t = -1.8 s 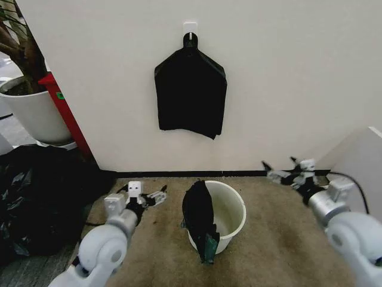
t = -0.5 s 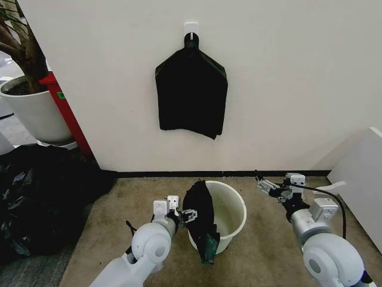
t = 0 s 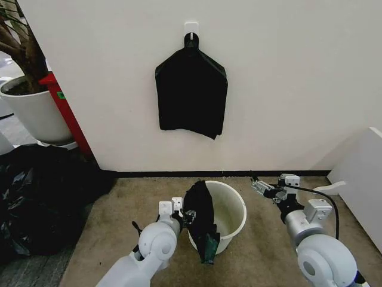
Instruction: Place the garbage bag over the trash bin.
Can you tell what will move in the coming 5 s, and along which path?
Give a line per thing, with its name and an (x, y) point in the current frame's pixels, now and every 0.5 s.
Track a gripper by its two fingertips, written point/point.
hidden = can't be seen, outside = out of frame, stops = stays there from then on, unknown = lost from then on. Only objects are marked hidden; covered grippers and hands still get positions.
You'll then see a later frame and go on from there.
black garbage bag: (201, 220) (200, 221) (196, 209) (193, 196) (191, 188) (192, 189) (190, 189) (189, 186) (192, 188) (193, 184) (194, 185)
white trash bin: (215, 216) (215, 217) (212, 206) (209, 195) (210, 188) (211, 190) (207, 188) (195, 183) stops
robot's left gripper: (181, 210)/(193, 210) (185, 212)/(191, 212) (184, 210)/(184, 210) (182, 183)/(182, 183) (178, 177)/(179, 177) (179, 178)/(179, 178) (176, 179)/(177, 179) (163, 172)/(163, 172) (162, 176)/(162, 176) (163, 173)/(163, 173) (164, 174)/(164, 174)
robot's right gripper: (279, 172)/(254, 171) (275, 175)/(250, 174) (274, 175)/(249, 174) (239, 176)/(216, 175) (213, 182)/(190, 183) (206, 183)/(194, 184) (204, 185)/(204, 185) (221, 181)/(220, 181) (232, 181)/(232, 181) (249, 180)/(249, 180) (238, 178)/(229, 177)

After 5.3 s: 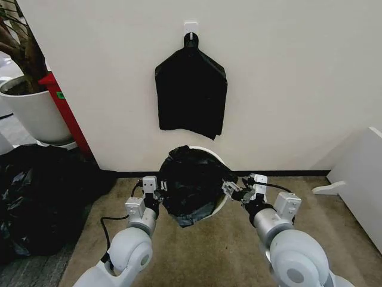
black garbage bag: (194, 185) (195, 185) (193, 184) (198, 181) (200, 179) (198, 178) (197, 178) (199, 178) (200, 177) (201, 176) (204, 179)
robot's right gripper: (240, 178)/(223, 175) (235, 177)/(226, 176) (231, 177)/(231, 177) (254, 173)/(254, 173) (246, 179)/(246, 179) (256, 172)/(249, 172) (270, 166)/(248, 165) (270, 165)/(244, 163) (276, 178)/(252, 177) (279, 176)/(253, 174) (267, 166)/(241, 172)

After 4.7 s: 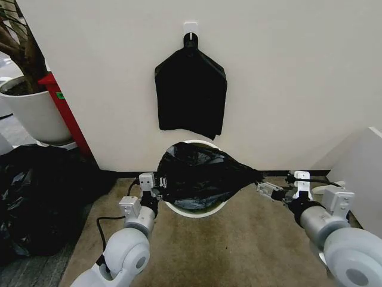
black garbage bag: (202, 175) (205, 182) (209, 185) (212, 185) (218, 182) (226, 184) (226, 186) (220, 182) (226, 189) stops
white trash bin: (195, 179) (199, 186) (205, 188) (207, 189) (210, 191) (218, 195) (220, 194) (215, 191) (221, 196) stops
robot's left gripper: (163, 169)/(164, 169) (168, 173)/(169, 173) (174, 173)/(175, 173) (176, 173)/(177, 173) (177, 173)/(177, 173) (188, 173)/(188, 173) (188, 169)/(189, 169) (180, 174)/(181, 174) (190, 169)/(191, 169) (190, 168)/(191, 168) (191, 174)/(191, 174)
robot's right gripper: (283, 179)/(257, 176) (244, 148)/(219, 166) (230, 159)/(214, 173) (231, 161)/(227, 165) (237, 148)/(237, 149) (249, 150)/(249, 150) (251, 155)/(250, 156) (270, 143)/(255, 143) (273, 160)/(253, 158) (273, 158)/(254, 156) (274, 154)/(259, 147)

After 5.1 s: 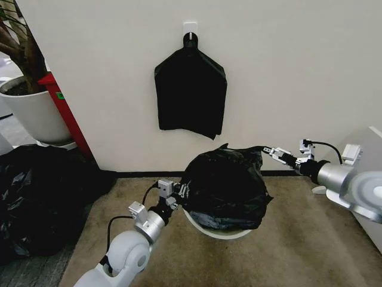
black garbage bag: (226, 189) (222, 188) (208, 172) (202, 167) (202, 168) (202, 168) (201, 169) (200, 169) (199, 169) (200, 170) (203, 172)
white trash bin: (221, 197) (218, 195) (206, 179) (201, 173) (201, 174) (201, 174) (200, 174) (198, 172) (197, 171) (199, 172) (202, 174)
robot's left gripper: (191, 174)/(192, 175) (189, 176)/(190, 176) (174, 166)/(175, 166) (169, 162)/(169, 162) (169, 164)/(170, 164) (169, 164)/(169, 164) (169, 165)/(169, 165) (167, 164)/(167, 164) (166, 162)/(167, 162) (167, 164)/(167, 164) (171, 167)/(171, 167)
robot's right gripper: (274, 155)/(260, 147) (282, 157)/(273, 141) (273, 175)/(251, 164) (249, 200)/(232, 189) (236, 193)/(226, 187) (233, 191)/(233, 191) (237, 189)/(237, 189) (234, 208)/(234, 208) (227, 213)/(227, 213) (224, 211)/(214, 204) (224, 209)/(210, 199)

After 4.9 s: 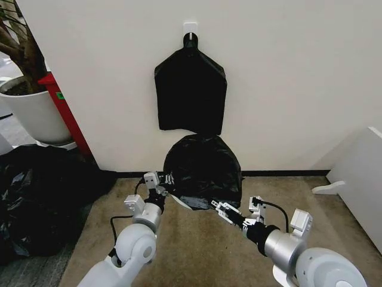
black garbage bag: (203, 172) (203, 170) (203, 169) (205, 167) (207, 166) (208, 165) (201, 167) (200, 168) (202, 169) stops
white trash bin: (202, 174) (202, 172) (202, 171) (204, 169) (207, 168) (208, 167) (203, 168) stops
robot's left gripper: (171, 167)/(171, 167) (171, 167)/(172, 167) (171, 166)/(172, 166) (174, 155)/(174, 155) (179, 151)/(180, 151) (176, 155)/(176, 155) (173, 164)/(174, 164) (174, 168)/(175, 168) (177, 168)/(177, 168) stops
robot's right gripper: (224, 210)/(209, 199) (220, 208)/(213, 203) (219, 198)/(219, 198) (209, 202)/(208, 202) (224, 207)/(224, 207) (235, 205)/(235, 205) (234, 199)/(228, 204) (234, 207)/(225, 208) (231, 201)/(225, 200) (227, 201)/(226, 200) (232, 206)/(232, 206)

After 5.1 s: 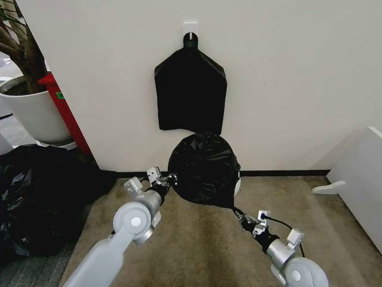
black garbage bag: (205, 170) (201, 170) (208, 183) (214, 195) (216, 200) (216, 198) (216, 198) (217, 198) (218, 199) (220, 202) (221, 202)
white trash bin: (205, 170) (201, 170) (208, 183) (215, 195) (216, 199) (216, 198) (217, 198) (217, 198) (219, 199) (221, 202) (221, 203)
robot's left gripper: (177, 172)/(177, 171) (173, 169)/(173, 169) (173, 167)/(173, 167) (186, 177)/(186, 177) (189, 175)/(189, 176) (188, 175)/(188, 175) (188, 175)/(189, 175) (189, 175)/(189, 176) (190, 175)/(191, 175) (195, 177)/(196, 178) (192, 175)/(193, 175)
robot's right gripper: (233, 206)/(233, 206) (238, 210)/(235, 211) (272, 188)/(260, 192) (275, 177)/(263, 169) (263, 180)/(250, 175) (272, 176)/(260, 172) (263, 174)/(258, 171) (265, 174)/(255, 169) (256, 174)/(251, 171) (260, 173)/(260, 173) (263, 176)/(259, 175)

